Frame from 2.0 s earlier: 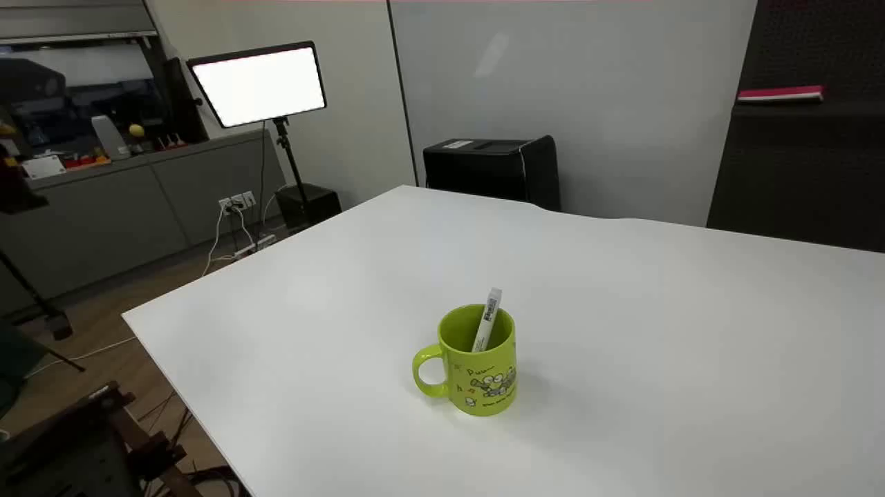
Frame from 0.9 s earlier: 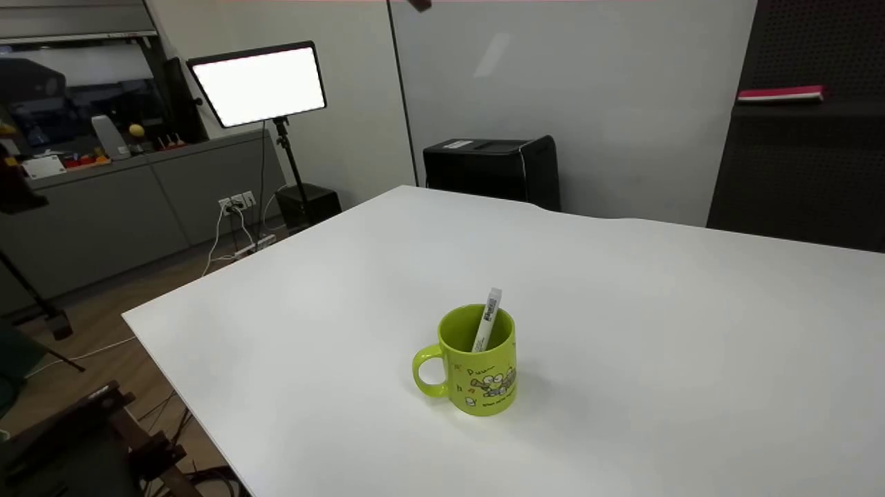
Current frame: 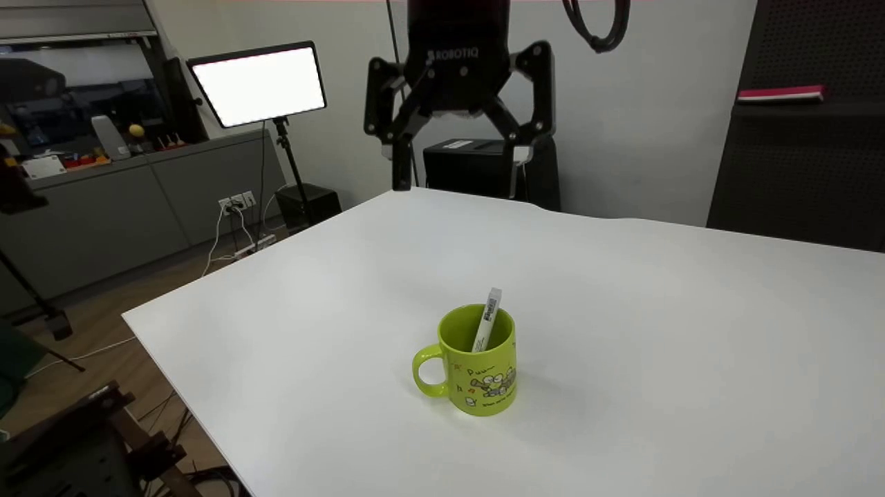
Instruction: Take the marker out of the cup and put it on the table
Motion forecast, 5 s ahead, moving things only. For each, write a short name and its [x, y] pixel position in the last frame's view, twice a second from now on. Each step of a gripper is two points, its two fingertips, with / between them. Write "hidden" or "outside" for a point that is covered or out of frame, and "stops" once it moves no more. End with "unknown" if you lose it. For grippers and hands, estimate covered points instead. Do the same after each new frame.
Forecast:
gripper: [505, 197]/[409, 191] [521, 273]/[437, 257] [535, 321]/[458, 302] [555, 302]/[479, 290] [548, 298]/[474, 287] [548, 299]/[474, 287] [547, 303]/[473, 291] [545, 309]/[473, 297] [542, 309]/[476, 299] [522, 314]/[492, 310] [528, 325]/[525, 324]

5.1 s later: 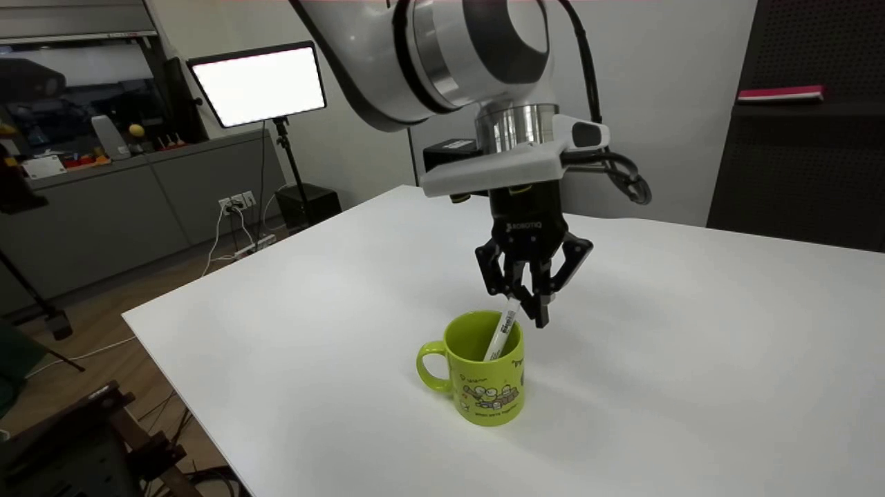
white marker with blue cap: [492, 351] [492, 351] [492, 351] [492, 351] [492, 351] [498, 353] [529, 350] [559, 294] [568, 243] [553, 228] [505, 251]
green cartoon mug: [477, 369] [477, 369] [477, 369] [477, 369] [477, 369] [478, 369] [499, 376] [517, 380] stops
gripper: [540, 324]/[536, 324] [567, 298]/[556, 298] [575, 289]/[524, 288] [572, 302]/[498, 291] [565, 318]/[496, 298] [542, 332]/[508, 321] [545, 332]/[528, 327] [582, 270]/[564, 268] [593, 188]/[575, 190] [566, 202]/[551, 202] [508, 232]/[496, 231]

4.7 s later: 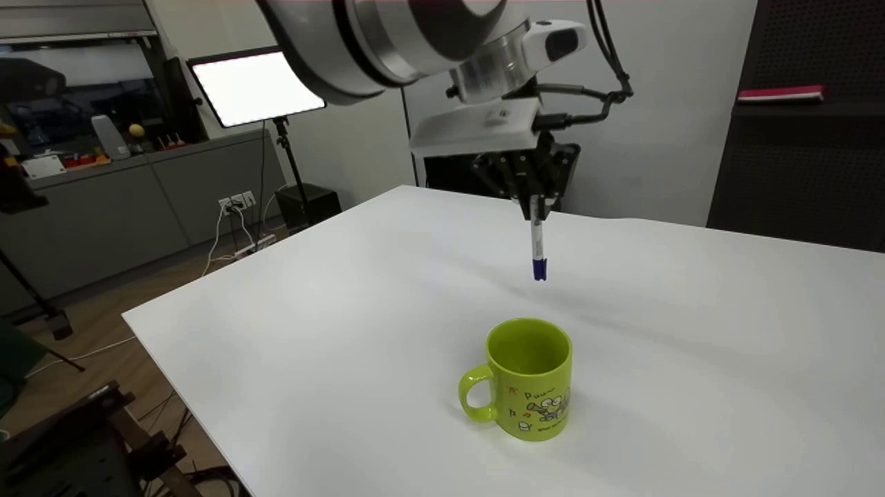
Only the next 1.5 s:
white marker with blue cap: [538, 239] [492, 259] [485, 311] [485, 311]
gripper: [546, 215]/[532, 215] [499, 236]/[486, 234] [510, 241]/[469, 238] [509, 256]/[448, 249]

